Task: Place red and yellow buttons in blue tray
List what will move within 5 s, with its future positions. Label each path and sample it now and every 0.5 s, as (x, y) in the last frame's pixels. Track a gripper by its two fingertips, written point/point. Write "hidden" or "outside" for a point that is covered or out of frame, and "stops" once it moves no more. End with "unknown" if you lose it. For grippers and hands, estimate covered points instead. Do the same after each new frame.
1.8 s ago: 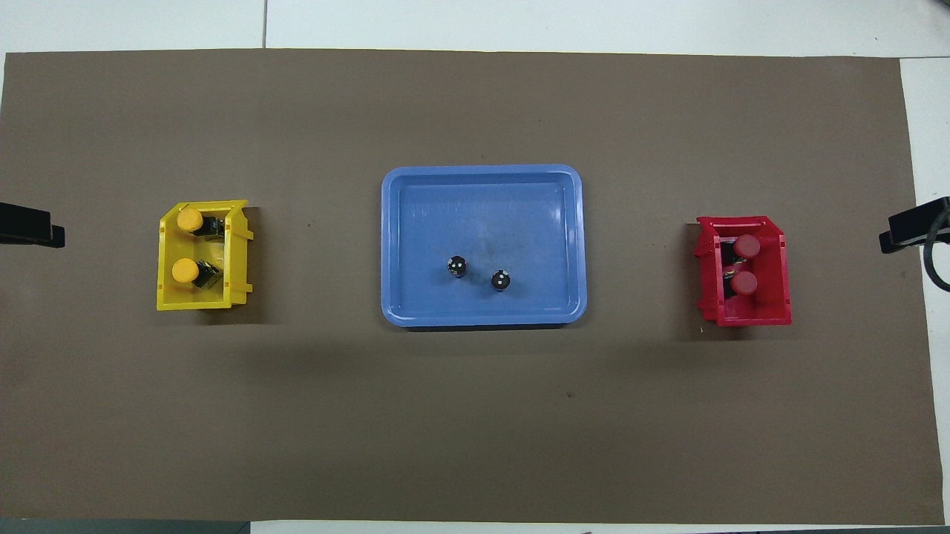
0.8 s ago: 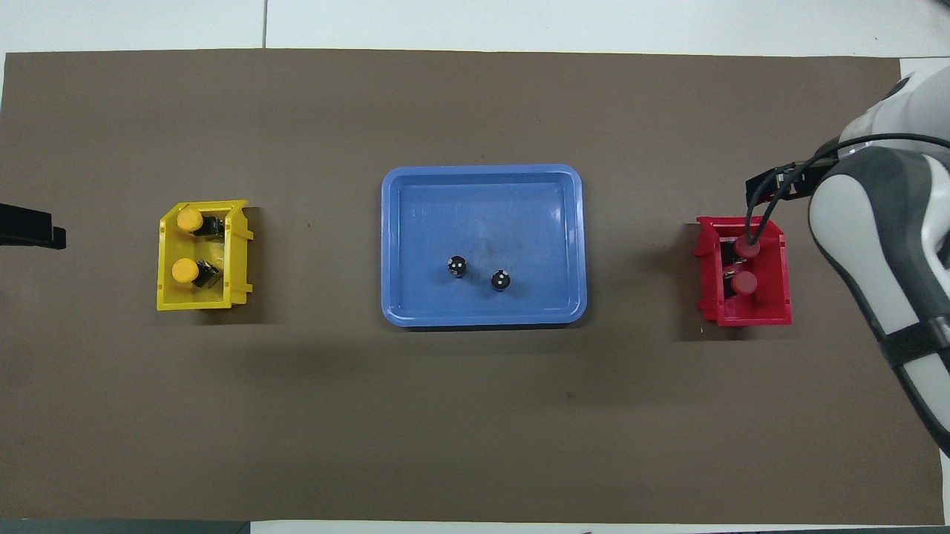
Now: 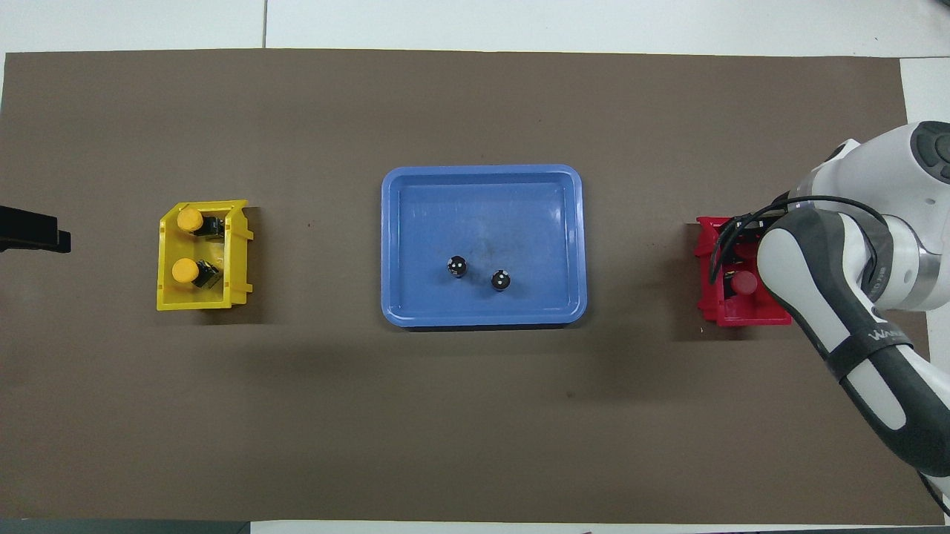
red push button: (741, 248) (741, 248) (741, 247) (738, 219) hidden hidden hidden hidden hidden hidden (505, 221)
robot's left gripper: (57, 241)/outside (57, 241)/outside (57, 242)/outside (57, 242)/outside (58, 242)/outside (124, 247)/(47, 254) (182, 250)/(121, 255) (192, 245)/(150, 248) (198, 260)/(158, 263) (201, 263)/(161, 266) (197, 264)/(171, 266)
robot's right gripper: (763, 240)/(724, 242) (756, 239)/(726, 241) (754, 238)/(731, 240) (775, 206)/(749, 208) (606, 201)/(579, 203) (570, 190)/(547, 192) (552, 198)/(528, 198) (523, 208)/(501, 207) (521, 211)/(490, 211) (603, 175)/(554, 173) (762, 225)/(713, 228)

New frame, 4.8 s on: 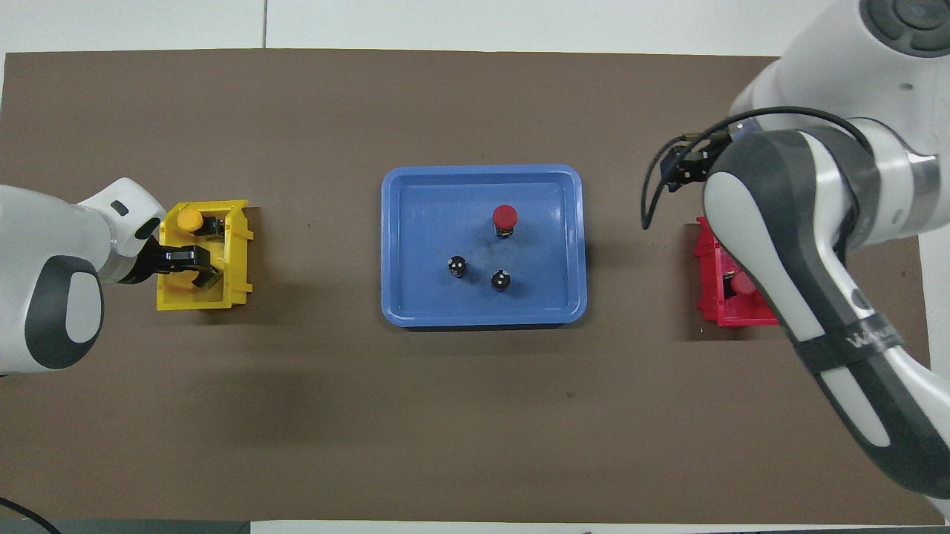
red push button: (739, 283) (739, 283) (739, 283) (739, 283) (739, 283) (739, 283) hidden (704, 215) (599, 198) hidden hidden
yellow push button: (194, 273) (193, 271) (164, 259) (273, 223) (420, 227) (448, 209) (456, 214) stops
robot's left gripper: (201, 263)/(163, 266) (196, 263)/(172, 265) (164, 246)/(137, 249) (263, 205)/(235, 212) (431, 209)/(407, 217) (451, 191)/(433, 206) (457, 195)/(440, 211) (455, 196)/(433, 216) (427, 183)/(378, 217) (228, 193)/(160, 204) (214, 214)/(159, 219)
robot's right gripper: (722, 182)/(670, 184) (771, 250)/(727, 253) (768, 265)/(728, 268) (767, 271)/(729, 275) (762, 275)/(726, 279) (753, 279)/(728, 282) (767, 268)/(742, 271) (748, 211)/(719, 214) (610, 190)/(584, 189) (563, 191)/(539, 190) (570, 204)/(546, 204)

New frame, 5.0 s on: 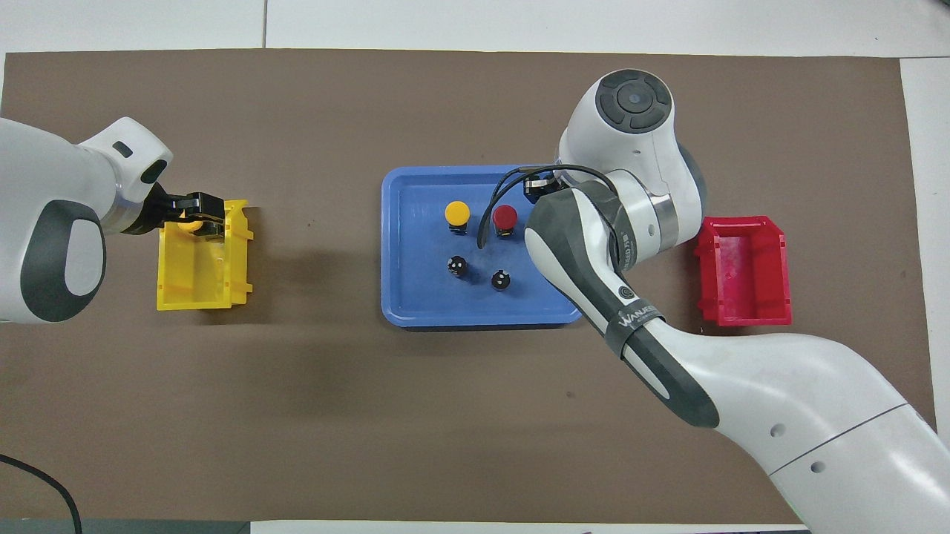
yellow push button: (199, 223) (199, 223) (199, 223) (199, 223) (206, 184) (382, 194) (402, 202) (419, 208) stops
robot's left gripper: (214, 214)/(159, 219) (200, 210)/(157, 216) (211, 213)/(172, 219) (206, 214)/(182, 217) (218, 171)/(189, 177) (392, 180)/(368, 187) (410, 185)/(388, 191) (426, 196)/(403, 202) (429, 200)/(407, 205) (403, 166)/(347, 182) (238, 176)/(157, 194)
robot's right gripper: (570, 204)/(546, 203) (576, 205)/(543, 205) (693, 165)/(627, 157) (925, 201)/(839, 191) outside outside/(922, 235) outside/(906, 235) outside/(900, 238) stops

